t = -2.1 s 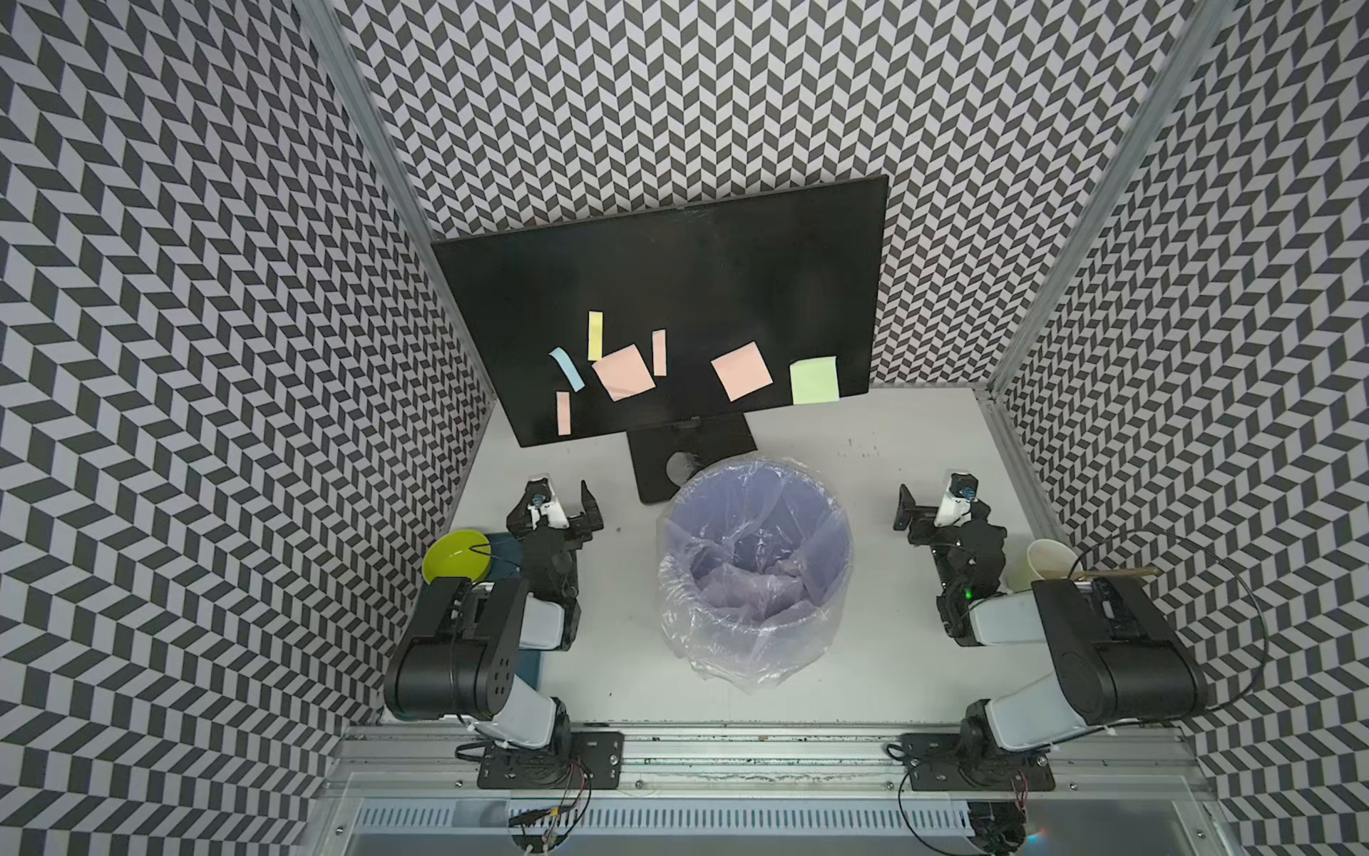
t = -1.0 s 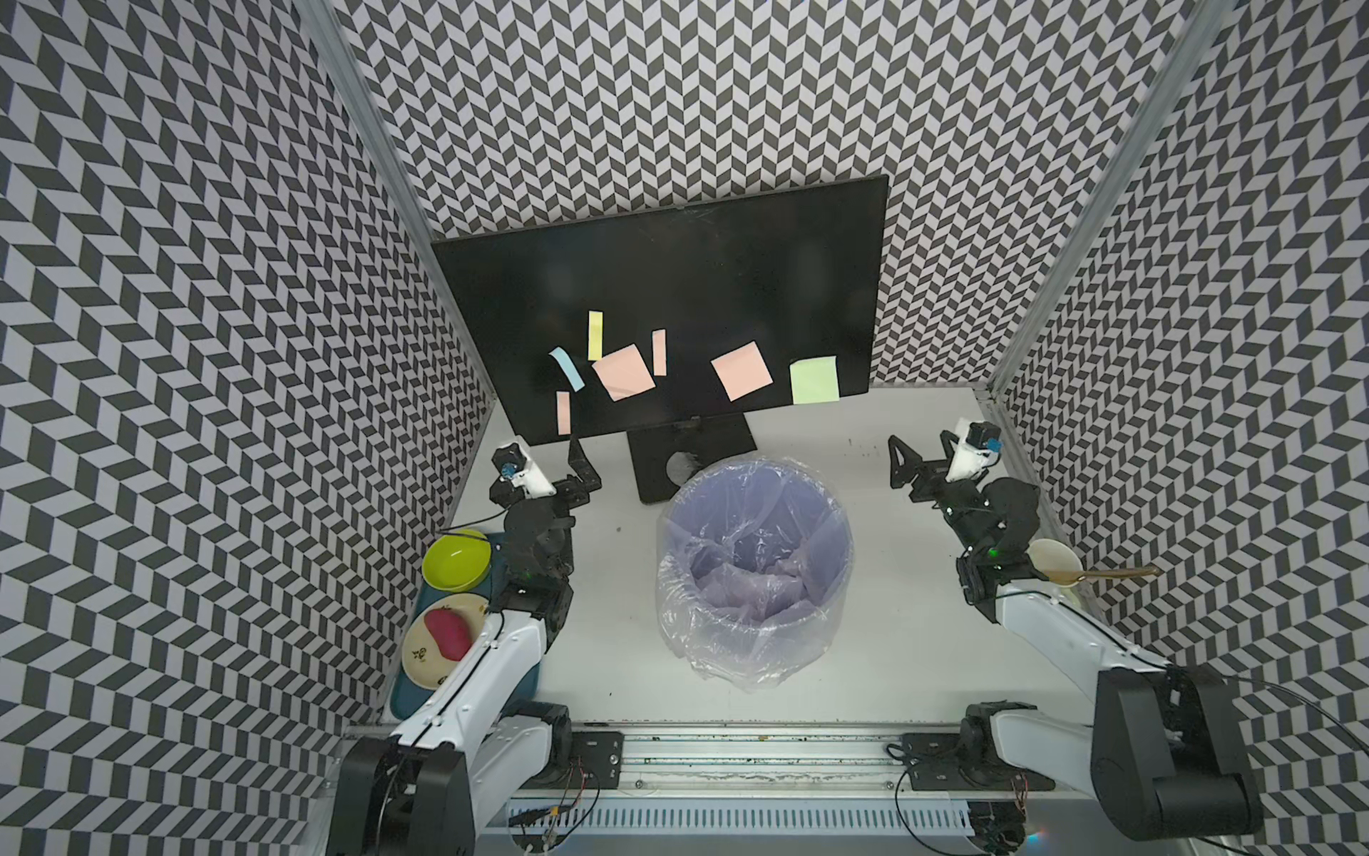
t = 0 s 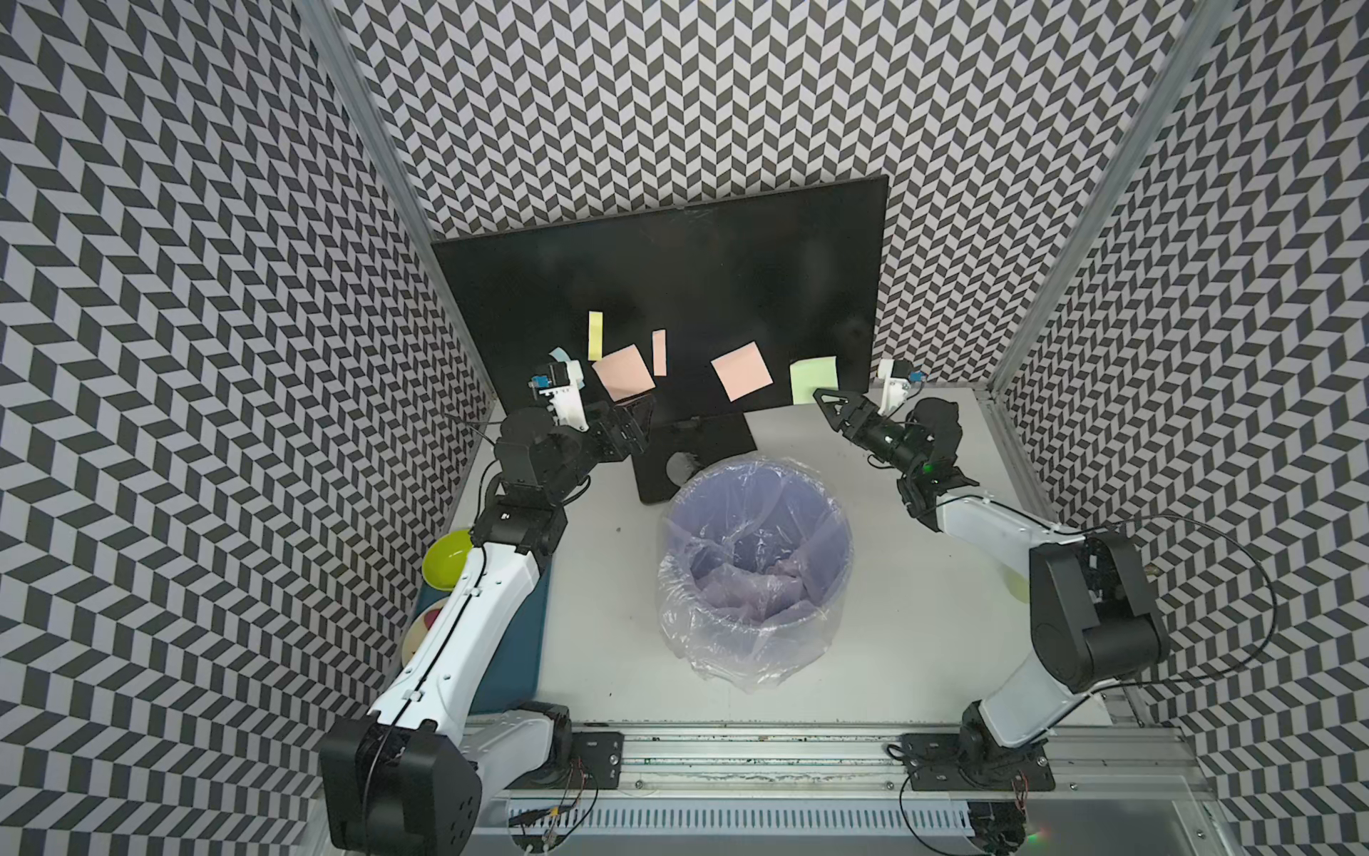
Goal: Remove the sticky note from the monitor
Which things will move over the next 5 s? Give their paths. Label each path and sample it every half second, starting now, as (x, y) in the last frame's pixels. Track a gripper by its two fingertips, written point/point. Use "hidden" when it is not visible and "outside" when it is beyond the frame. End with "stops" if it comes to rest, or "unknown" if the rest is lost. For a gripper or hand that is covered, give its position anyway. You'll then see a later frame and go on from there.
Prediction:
green square sticky note: (815, 381) (818, 379) (817, 389) (793, 461) (762, 546) (757, 556) stops
pink square sticky note: (742, 370) (742, 370) (742, 370) (742, 370) (742, 370) (742, 370) (742, 369) (742, 368) (742, 368) (748, 380) (763, 409)
left gripper: (627, 402)/(652, 402) (640, 399)/(664, 400) (652, 399)/(673, 401) (670, 403)/(689, 404) (693, 406)/(710, 406) (711, 404)/(729, 404) (726, 398)/(746, 398) (738, 390)/(755, 390) (739, 386)/(750, 387) (743, 394)/(750, 397) (751, 422)/(757, 426)
right gripper: (813, 394)/(824, 387) (818, 393)/(826, 386) (822, 405)/(828, 399) (800, 457)/(809, 444) (778, 493)/(795, 468) (803, 458)/(832, 432) (826, 428)/(866, 405) (827, 426)/(870, 400) stops

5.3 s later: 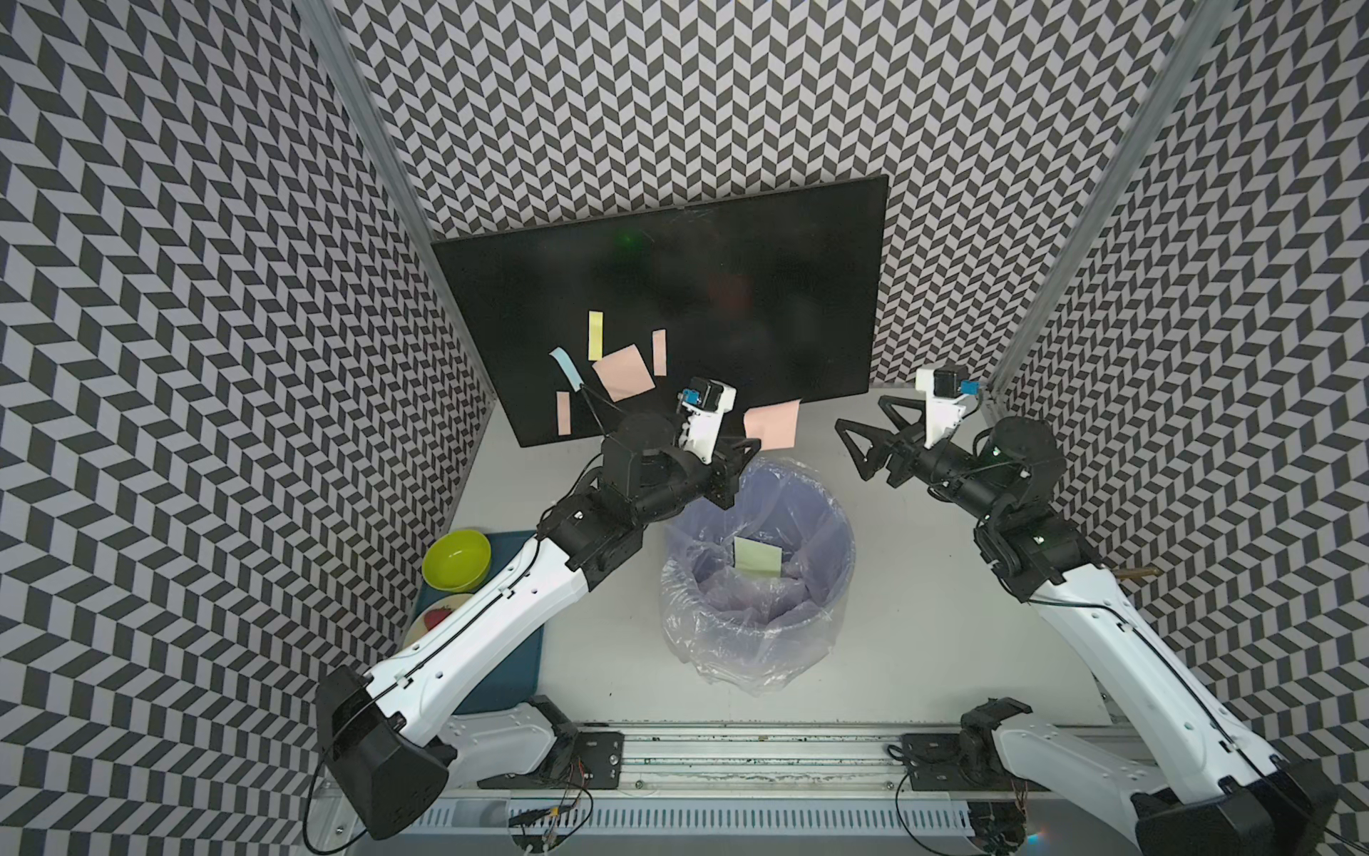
pink square sticky note: (772, 426) (769, 535) (770, 556) stops
pink sticky strip: (659, 353) (659, 353) (659, 353) (659, 353) (659, 353) (659, 353) (659, 353) (659, 353) (659, 352) (659, 351) (700, 381)
left gripper: (755, 439)/(762, 443) (764, 508)/(768, 517) (711, 438)/(719, 455) (635, 402)/(659, 402) (644, 387)/(667, 383) (657, 374)/(684, 368) (655, 372)/(678, 367) (653, 370)/(671, 366) (655, 367)/(667, 367) (661, 366)/(667, 368) (696, 398)/(702, 401)
right gripper: (836, 422)/(879, 398) (833, 420)/(875, 396) (830, 419)/(871, 396) (821, 422)/(860, 398) (811, 428)/(845, 400) stops

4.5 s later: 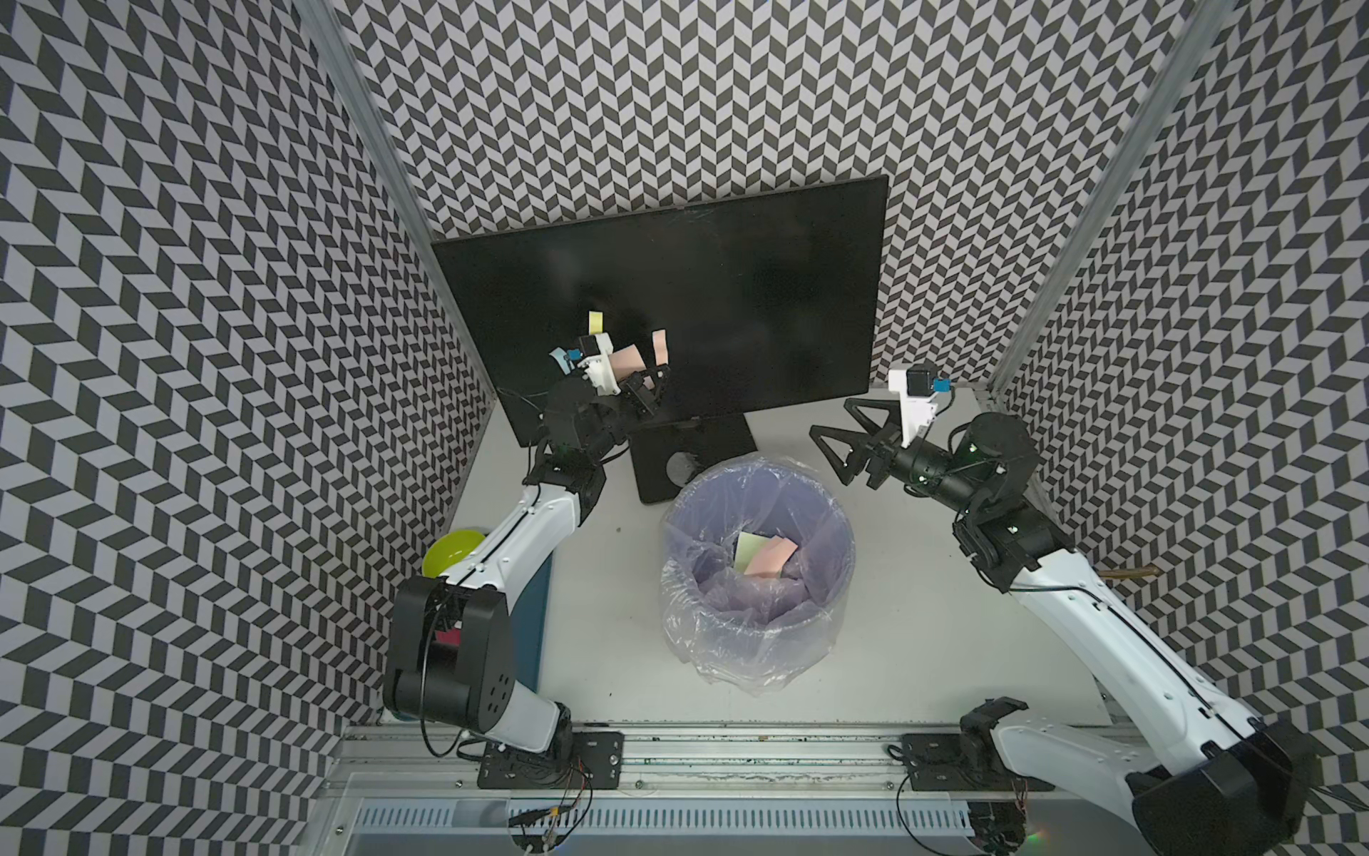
pink square sticky note: (770, 556) (770, 556) (769, 556) (764, 554) (749, 553) stops
pink sticky strip: (659, 351) (700, 381) (771, 477) (736, 476) (717, 479) hidden hidden hidden (714, 524) stops
left gripper: (661, 366)/(667, 368) (696, 398)/(702, 401) (763, 486)/(773, 490) (737, 489)/(766, 489) (726, 495)/(764, 493) (727, 495)/(755, 493) (720, 484)/(746, 483) (692, 462)/(709, 468) (646, 437)/(659, 447) (601, 415)/(622, 427) (603, 397)/(631, 397)

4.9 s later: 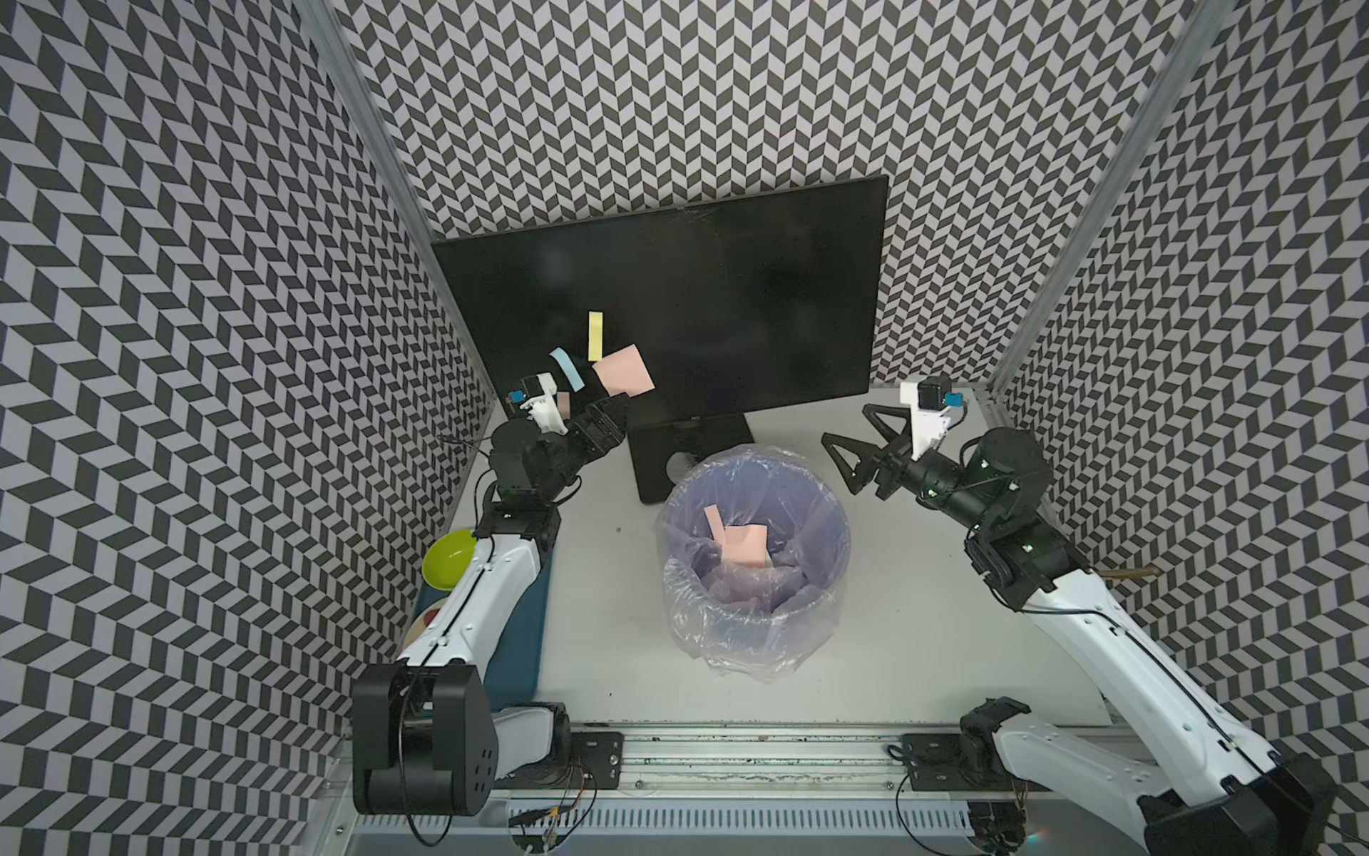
pink square sticky note: (622, 372) (622, 372) (622, 372) (622, 371) (622, 371) (625, 384) (629, 406) (652, 425) (712, 494) (752, 558) (753, 556)
left gripper: (601, 398)/(629, 398) (609, 392)/(638, 390) (615, 385)/(641, 384) (621, 378)/(638, 379) (627, 371)/(636, 374) (629, 383)/(635, 388) (629, 409)/(635, 413) (648, 429)/(654, 434) (704, 449)/(722, 465) (720, 446)/(743, 467) (658, 403)/(673, 413)

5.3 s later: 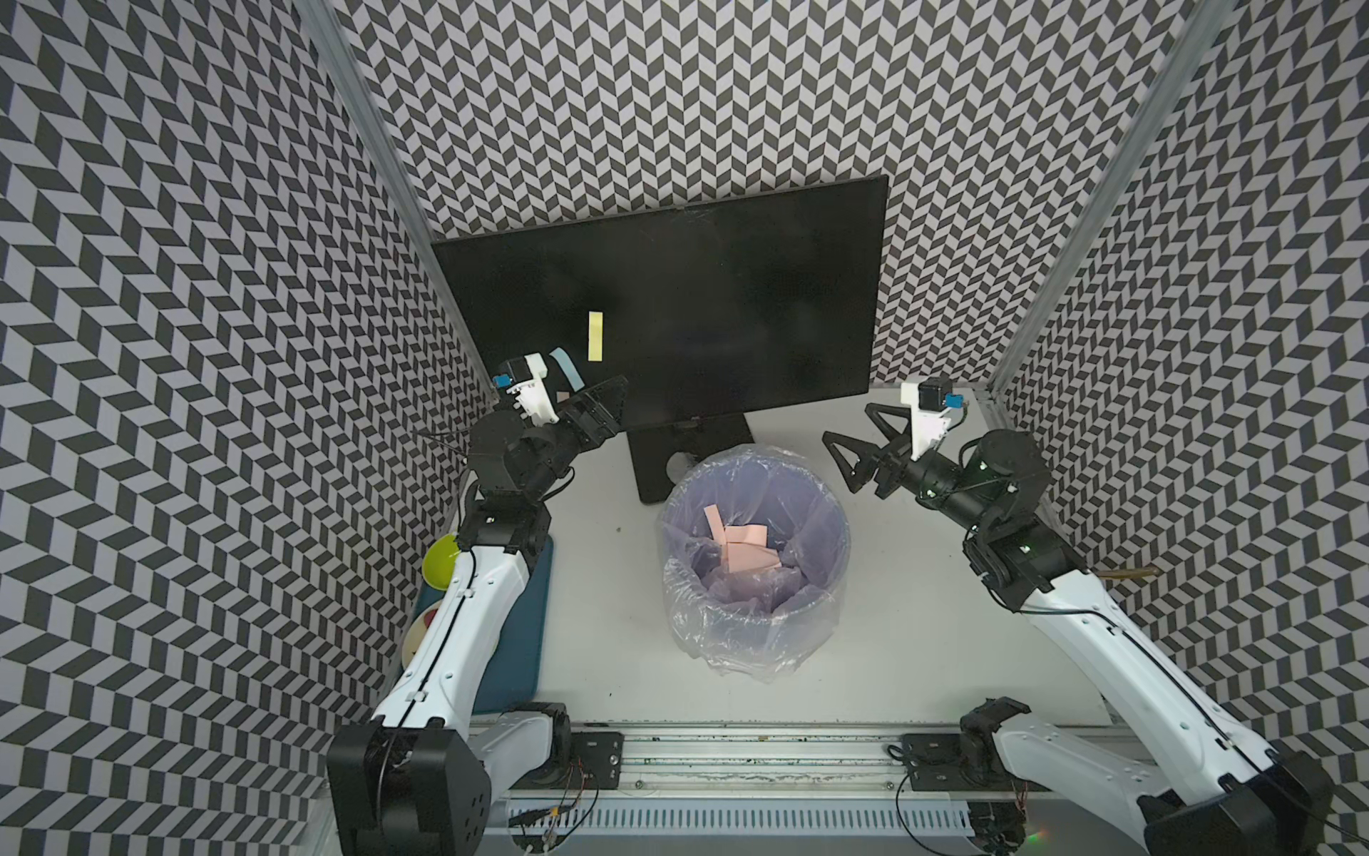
yellow sticky strip: (595, 336) (595, 336) (595, 336) (596, 336) (630, 353) (742, 432) (753, 481) (727, 479) hidden hidden hidden
left gripper: (612, 379)/(629, 383) (593, 362)/(608, 366) (593, 353)/(603, 357) (598, 352)/(604, 356) (627, 372)/(634, 376) (727, 446)/(734, 449) (736, 481)/(747, 483) (718, 475)/(731, 477) (731, 463)/(746, 464) (684, 448)/(700, 453) (638, 432)/(653, 441)

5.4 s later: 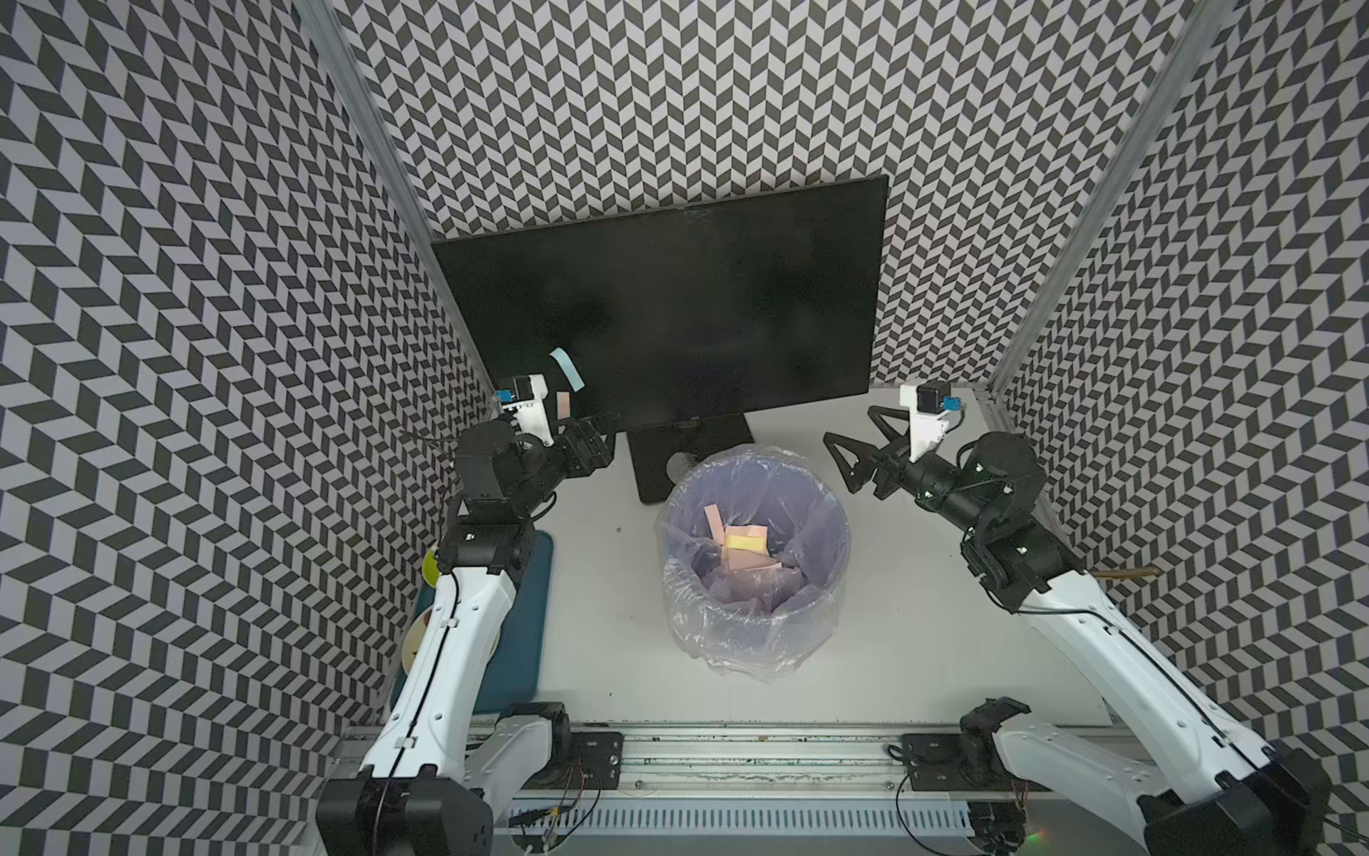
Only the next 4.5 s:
blue sticky strip: (567, 368) (567, 368) (567, 368) (567, 367) (578, 365) (649, 378) (756, 458) (766, 507) hidden hidden
left gripper: (601, 419)/(616, 432) (589, 400)/(605, 407) (578, 381)/(595, 381) (576, 375)/(587, 378) (585, 372)/(592, 377) (648, 388)/(655, 395) (744, 461)/(752, 466) (746, 491)/(763, 493) (743, 472)/(758, 474) (770, 477)/(787, 479)

